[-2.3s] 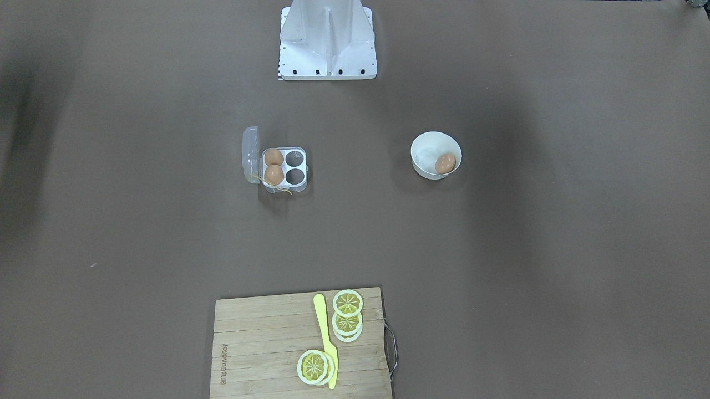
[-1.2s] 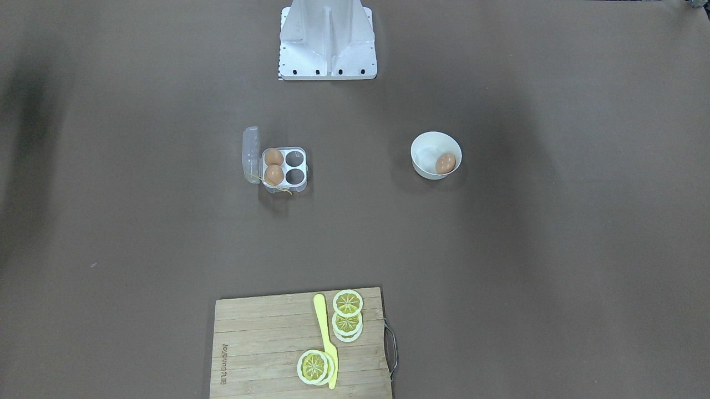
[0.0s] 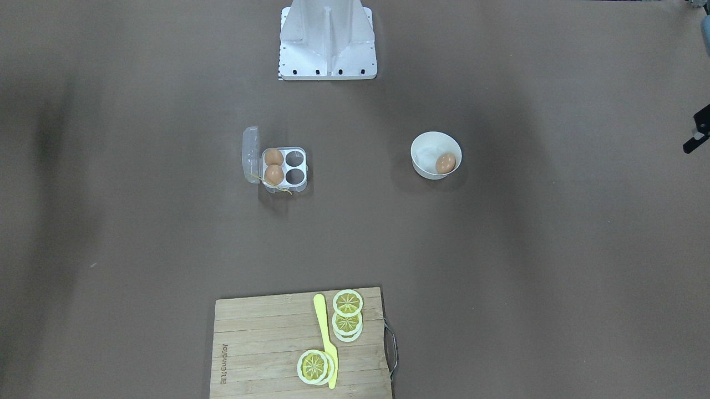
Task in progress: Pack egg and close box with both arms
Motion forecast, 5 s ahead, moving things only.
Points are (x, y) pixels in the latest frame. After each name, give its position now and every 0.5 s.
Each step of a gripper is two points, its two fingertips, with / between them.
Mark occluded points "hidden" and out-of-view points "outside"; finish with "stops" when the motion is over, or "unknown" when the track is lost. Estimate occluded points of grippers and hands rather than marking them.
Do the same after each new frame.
robot's left gripper: outside/(687, 152) (633, 174)/(588, 152) (536, 165)/(496, 147) (485, 152)/(451, 138) (463, 155)/(431, 142) (460, 161)/(431, 150) (452, 161)/(425, 151) (451, 164)/(425, 155) (445, 164)/(426, 157) stops
robot's right gripper: outside (15, 175)/outside (55, 179)/(7, 179) (72, 176)/(27, 176) (85, 173)/(38, 175) (86, 173)/(39, 175) (90, 173)/(43, 175) stops

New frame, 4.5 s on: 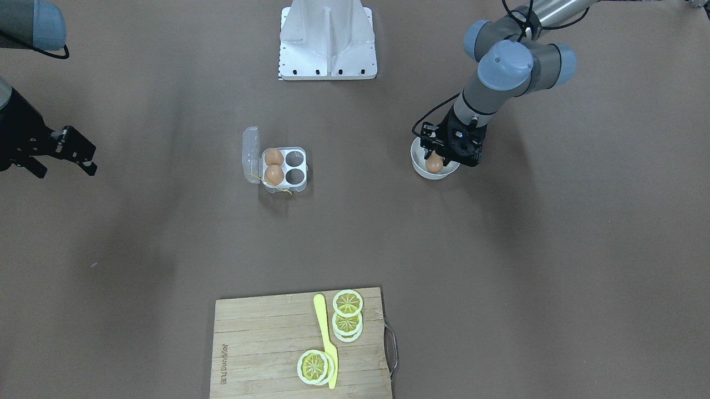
brown egg: (434, 163) (433, 161) (420, 156) (398, 148) (370, 144) (331, 144) (293, 144) (294, 149) (297, 154) (291, 151) (286, 148)
robot's left gripper: (444, 164)/(427, 158) (443, 163)/(426, 157) (438, 156)/(422, 148) (419, 148)/(403, 137) (376, 154)/(361, 139) (329, 153)/(317, 136) (299, 151)/(289, 135) (304, 159)/(295, 143) (304, 160)/(295, 145) (297, 155)/(289, 140) (293, 155)/(284, 139)

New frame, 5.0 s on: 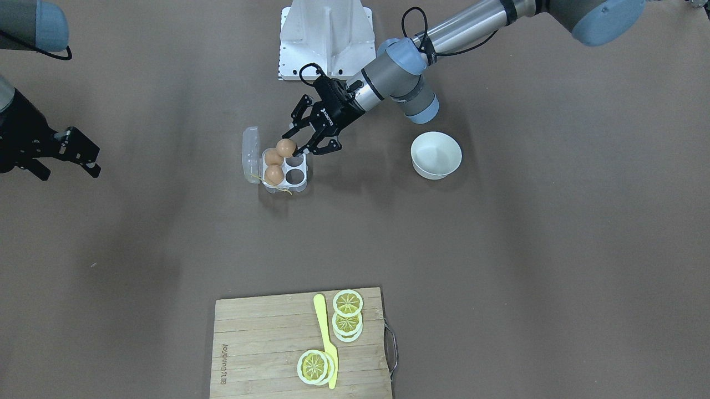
robot's left gripper: (293, 155)/(284, 139) (297, 158)/(283, 133) (297, 160)/(281, 134) (305, 168)/(280, 136) (350, 178)/(318, 146) (458, 190)/(422, 161) (555, 201)/(518, 178) (665, 217)/(619, 196) outside outside outside
robot's right gripper: (96, 175)/(50, 177) (97, 175)/(50, 177) (96, 175)/(50, 178) (97, 175)/(50, 177) (109, 170)/(65, 174) (152, 163)/(128, 169) (183, 155)/(183, 155) (218, 145)/(218, 145) (246, 141)/(246, 141) (275, 139)/(275, 139) (285, 141)/(285, 141)

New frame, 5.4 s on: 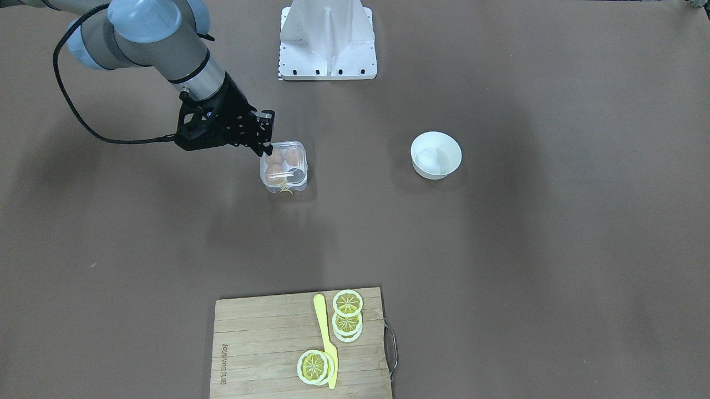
robot's right gripper: (268, 156)/(260, 157) (214, 176)/(176, 178) (98, 208)/(43, 210) outside outside outside outside stops

